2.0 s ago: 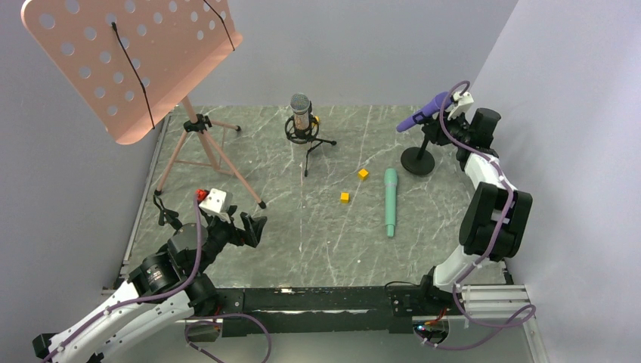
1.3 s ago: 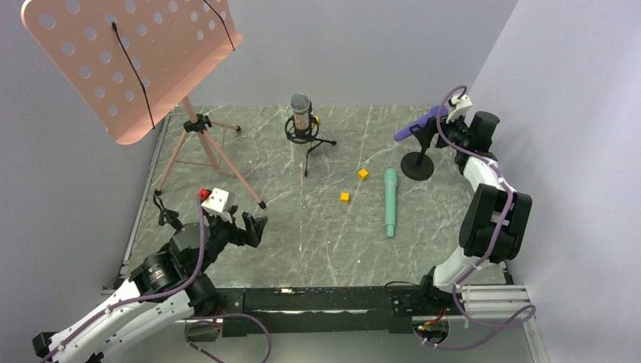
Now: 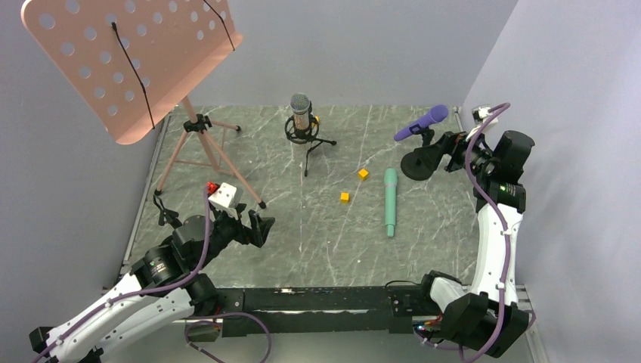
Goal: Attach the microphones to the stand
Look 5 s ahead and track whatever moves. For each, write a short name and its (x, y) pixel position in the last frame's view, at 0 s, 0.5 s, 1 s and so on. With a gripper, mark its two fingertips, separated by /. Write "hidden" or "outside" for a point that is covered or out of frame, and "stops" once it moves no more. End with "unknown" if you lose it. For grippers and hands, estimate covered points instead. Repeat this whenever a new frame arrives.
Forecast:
robot's left gripper: (246, 205)/(274, 218) (246, 205)/(273, 218) (238, 202)/(266, 209) (229, 196)/(258, 198) (226, 193)/(254, 194) (225, 192)/(253, 194) (229, 191)/(257, 196) (217, 188)/(250, 196) (181, 200)/(218, 198) (159, 211)/(193, 200) (151, 207)/(179, 195)
robot's right gripper: (416, 149)/(439, 144) (407, 157)/(425, 152) (408, 154)/(425, 153) (409, 154)/(426, 153) (408, 156)/(426, 155) (408, 157)/(425, 156) (408, 158)/(426, 157) (404, 168)/(423, 162) (402, 175)/(420, 166) stops

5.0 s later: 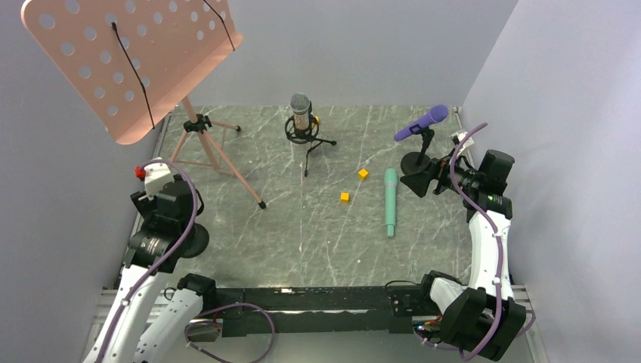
black round-base microphone stand: (182, 230) (188, 229) (218, 227) (267, 225) (312, 214) (322, 211) stops
robot's left gripper: (152, 206)/(175, 195) (159, 202)/(163, 200) (192, 198)/(196, 197) (263, 189)/(266, 191) (320, 184)/(322, 187) (315, 173)/(334, 193) (283, 182)/(305, 205) (269, 197)/(292, 216) (269, 199)/(293, 218) (280, 205)/(301, 225) (298, 195)/(314, 224)
robot's right gripper: (402, 177)/(419, 168) (402, 177)/(419, 169) (402, 178)/(419, 169) (402, 178)/(420, 169) (402, 178)/(421, 169) (402, 180)/(420, 171) (394, 189)/(412, 181) (383, 191)/(404, 191) (381, 187)/(398, 188) (382, 189)/(392, 189) (368, 183)/(374, 177)

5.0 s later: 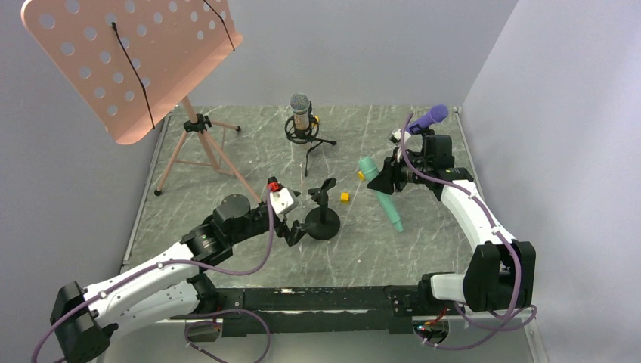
mint green microphone: (381, 193) (378, 198) (374, 173) (346, 151) (337, 156) (333, 163) (332, 171) (331, 175) (330, 168) (328, 181) (327, 181)
robot's left gripper: (300, 194)/(316, 223) (308, 183)/(325, 211) (311, 187)/(326, 211) (310, 180)/(328, 201) (316, 189)/(324, 197) stops
robot's right gripper: (368, 185)/(373, 179) (365, 191)/(369, 185) (360, 164)/(361, 153) (337, 152)/(336, 141) (328, 158)/(326, 146) (316, 178)/(312, 167) (320, 185)/(315, 174) (321, 182)/(316, 172) (322, 178)/(316, 168) (318, 190)/(312, 179) (316, 191)/(310, 180)

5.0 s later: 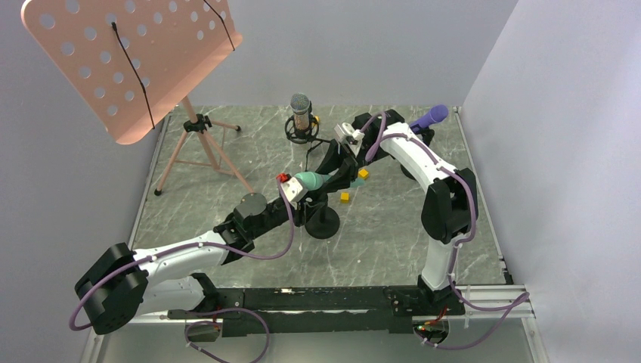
mint green microphone: (327, 181) (325, 180) (326, 180) (327, 180) (327, 180) (328, 177) (332, 168) (331, 170) (329, 173) (325, 178) (322, 181)
robot's right gripper: (317, 191)/(310, 180) (318, 194)/(309, 178) (327, 195)/(313, 169) (340, 197)/(328, 172) (341, 198)/(333, 180) (339, 194)/(336, 184) (338, 197)/(334, 188) stops

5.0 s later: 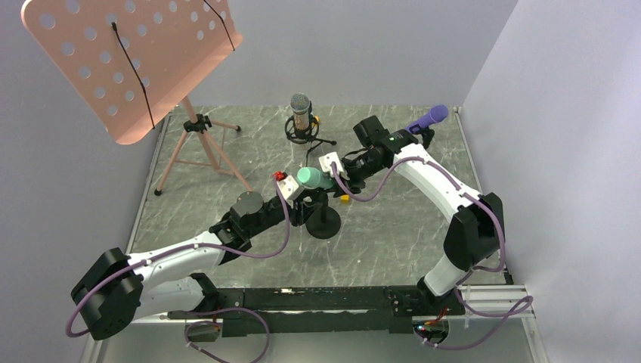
black round-base microphone stand: (324, 211) (324, 211) (324, 211) (324, 212) (324, 213) (334, 190) (345, 163) (354, 149) (363, 136) stops
mint green microphone: (322, 180) (323, 179) (323, 178) (324, 178) (324, 178) (336, 150) (350, 121) (362, 110) (373, 100) stops
robot's left gripper: (314, 192)/(322, 202) (312, 191)/(323, 203) (305, 185)/(324, 207) (292, 190)/(312, 213) (279, 201)/(299, 224) (278, 203)/(298, 225) (277, 204)/(298, 226) (276, 202)/(297, 224) (275, 203)/(296, 224) (271, 198)/(292, 219) (230, 196)/(257, 207)
robot's right gripper: (333, 198)/(329, 187) (333, 207)/(325, 190) (345, 206)/(337, 180) (344, 203)/(335, 176) (327, 197)/(321, 183) (330, 186)/(326, 173) (347, 130)/(349, 118) (361, 103)/(367, 95) (361, 112)/(372, 98) (374, 96)/(393, 75) (403, 137)/(433, 122)

